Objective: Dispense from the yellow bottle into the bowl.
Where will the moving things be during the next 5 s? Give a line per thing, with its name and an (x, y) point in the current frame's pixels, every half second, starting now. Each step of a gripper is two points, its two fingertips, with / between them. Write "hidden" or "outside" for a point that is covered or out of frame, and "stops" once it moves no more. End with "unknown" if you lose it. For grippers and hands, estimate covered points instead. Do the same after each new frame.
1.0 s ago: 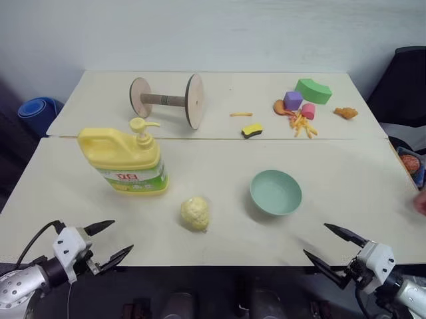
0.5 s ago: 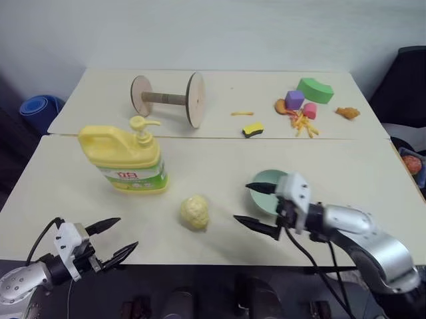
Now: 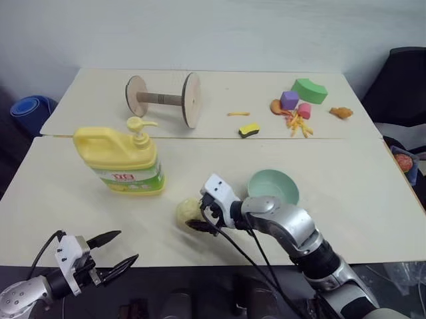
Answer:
yellow pear: (190, 214) (182, 207) (249, 158) (327, 183) (308, 161) (336, 190) (330, 187) hidden hidden hidden hidden
green bowl: (273, 191) (267, 190) (274, 193) (266, 189) (270, 189) (276, 191) (248, 171) (196, 138) (170, 129) (163, 127) (161, 128)
left gripper: (121, 231)/(139, 254) (120, 229)/(139, 251) (135, 217)/(152, 241) (176, 207)/(186, 239) (161, 203)/(172, 233) (158, 200)/(170, 229) (127, 169)/(146, 192) (86, 86)/(101, 98) (124, 101)/(130, 106) (132, 104)/(136, 106) (132, 108)/(136, 111)
right gripper: (194, 203)/(185, 223) (188, 203)/(183, 222) (257, 165)/(243, 179) (335, 183)/(320, 194) (322, 177)/(306, 203) (260, 194)/(250, 209) (236, 184)/(232, 188) (193, 157)/(190, 164) (168, 146)/(166, 155) (162, 144)/(159, 153) (159, 144)/(156, 154)

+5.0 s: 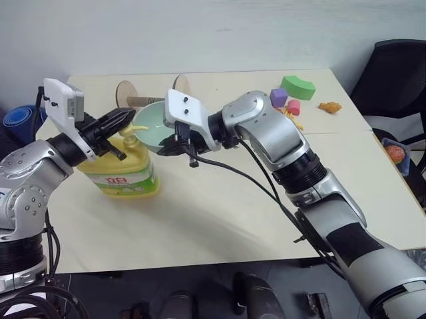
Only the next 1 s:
green bowl: (161, 128) (180, 131) (238, 177)
left gripper: (132, 108)/(136, 111) (131, 106)/(134, 108) (155, 197)/(158, 199)
right gripper: (159, 144)/(156, 154) (178, 147)/(174, 156) (230, 193)/(228, 198)

